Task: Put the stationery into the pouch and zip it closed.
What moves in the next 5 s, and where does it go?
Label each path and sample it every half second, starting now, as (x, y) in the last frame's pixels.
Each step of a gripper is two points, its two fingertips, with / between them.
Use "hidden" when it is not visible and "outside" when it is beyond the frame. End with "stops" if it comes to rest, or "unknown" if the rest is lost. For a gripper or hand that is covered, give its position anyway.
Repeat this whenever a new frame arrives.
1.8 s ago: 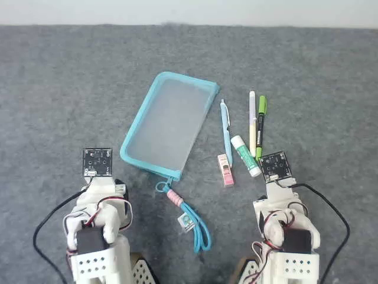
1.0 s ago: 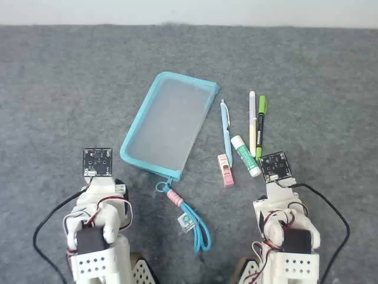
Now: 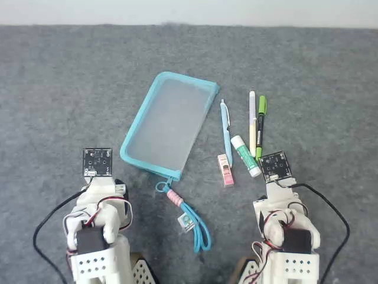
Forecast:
right gripper: (269, 193)/(277, 191) (269, 193)/(277, 191) (269, 193)/(277, 191) (269, 192)/(277, 190) (269, 189)/(277, 186) (261, 186)/(270, 181) (220, 188)/(232, 178) (179, 190)/(194, 175) (167, 196)/(183, 181) (165, 198)/(181, 184) (165, 198)/(181, 184)

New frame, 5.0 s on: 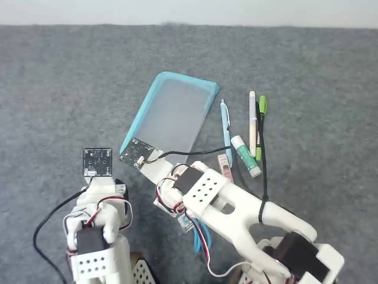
translucent blue zipper pouch: (170, 125) (170, 125) (174, 122) (181, 114) (184, 109) (184, 109) (184, 109) (185, 108) (187, 106) (186, 103) (185, 102)
pink eraser: (226, 170) (226, 170) hidden hidden hidden hidden hidden hidden hidden (239, 168) (239, 168)
right gripper: (165, 198)/(181, 184) (170, 196)/(177, 190) (183, 184)/(189, 179) (206, 168)/(213, 163) (216, 161)/(223, 157) (214, 161)/(221, 156) (211, 162)/(218, 157) (205, 169)/(212, 164) (224, 156)/(231, 152) (229, 142)/(237, 138) (226, 139)/(237, 134)

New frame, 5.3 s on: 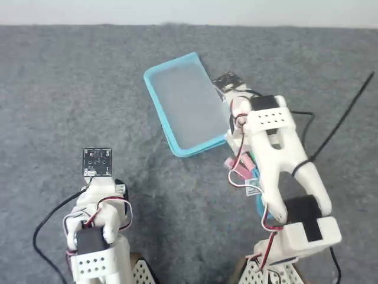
translucent blue zipper pouch: (188, 105) (188, 105) (188, 105) (188, 105) (184, 109) (177, 114) (178, 115) (180, 115) (182, 115) (178, 117) (177, 114)
left gripper: (102, 182)/(115, 180) (102, 182)/(115, 180) (102, 182)/(115, 180) (102, 182)/(115, 180) (102, 182)/(115, 180) (102, 182)/(115, 180) (102, 182)/(115, 180) (102, 182)/(115, 180) (102, 182)/(115, 180) (102, 149)/(113, 149) (103, 115)/(120, 117)
right gripper: (237, 149)/(251, 142) (227, 146)/(243, 137) (233, 157)/(249, 150) (238, 155)/(250, 149) (226, 152)/(234, 149) (204, 168)/(212, 163) (212, 173)/(219, 169) (218, 168)/(225, 163) (224, 162)/(231, 157) (214, 165)/(221, 160) (210, 148)/(217, 143)

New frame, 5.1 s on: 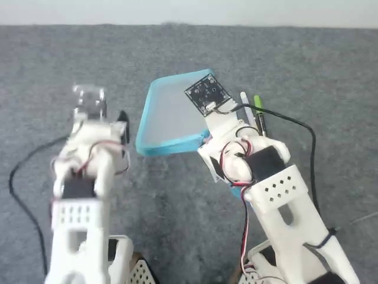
translucent blue zipper pouch: (177, 114) (180, 105) (150, 106) (148, 111) (148, 121) (153, 120) (151, 124) (152, 124) (153, 123) (144, 117) (150, 119)
left gripper: (103, 108)/(122, 111) (133, 124)/(155, 125) (151, 130)/(172, 136) (108, 126)/(133, 124) (129, 135)/(156, 143) (140, 140)/(176, 155) (142, 141)/(180, 156) (146, 141)/(183, 157) (147, 142)/(185, 159) (136, 132)/(173, 145) (137, 134)/(177, 149)
right gripper: (210, 144)/(217, 138) (207, 131)/(214, 125) (171, 139)/(178, 132) (188, 172)/(195, 165) (198, 164)/(205, 158) (200, 156)/(206, 150) (190, 162)/(196, 156) (190, 160)/(196, 154) (191, 162)/(198, 156) (196, 162)/(203, 156) (200, 159)/(207, 153)

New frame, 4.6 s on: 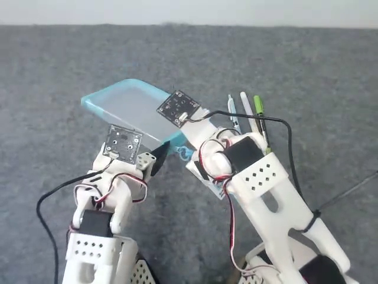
translucent blue zipper pouch: (142, 115) (152, 120) (163, 124) (155, 125) (151, 120) (151, 114) (153, 109) (155, 106) (157, 103) (156, 101) (159, 96)
left gripper: (133, 130)/(170, 141) (138, 135)/(178, 151) (144, 141)/(187, 162) (150, 144)/(188, 168) (146, 141)/(184, 159) (144, 140)/(183, 157) (141, 142)/(181, 157) (136, 142)/(178, 153) (133, 140)/(177, 150) (129, 139)/(173, 146) (126, 137)/(169, 143)
right gripper: (197, 162)/(204, 156) (201, 159)/(207, 153) (204, 156)/(211, 150) (193, 159)/(200, 153) (199, 157)/(206, 151) (206, 165)/(213, 159) (209, 176)/(215, 170) (209, 178)/(216, 172) (206, 177)/(213, 171) (196, 175)/(202, 168) (189, 175)/(195, 168)

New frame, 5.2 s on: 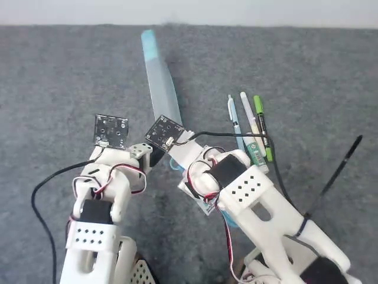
translucent blue zipper pouch: (162, 92) (161, 92) (155, 94) (160, 92) (160, 93) (158, 92) (156, 92) (153, 96) (175, 107) (192, 115) (207, 122)
light blue pen: (236, 128) (236, 128) (236, 128) (236, 128) (236, 128) (236, 128) (236, 128) (236, 128) (236, 128) (241, 128) (246, 129)
white pen: (253, 124) (253, 124) (253, 124) (253, 124) (253, 124) (253, 124) (253, 124) (253, 124) (253, 124) (257, 124) (261, 124)
left gripper: (125, 136)/(167, 141) (127, 131)/(169, 137) (128, 127)/(165, 134) (126, 128)/(163, 135) (129, 130)/(163, 137) (129, 130)/(163, 137) (128, 130)/(163, 137) (129, 130)/(163, 136) (129, 130)/(163, 137) (134, 134)/(168, 144) (140, 140)/(173, 153)
right gripper: (185, 176)/(192, 169) (194, 170)/(200, 163) (190, 161)/(198, 153) (176, 176)/(188, 162) (173, 178)/(189, 162) (171, 169)/(188, 156) (170, 167)/(184, 155) (188, 160)/(197, 152) (187, 170)/(195, 163) (184, 180)/(191, 172) (182, 188)/(189, 180)

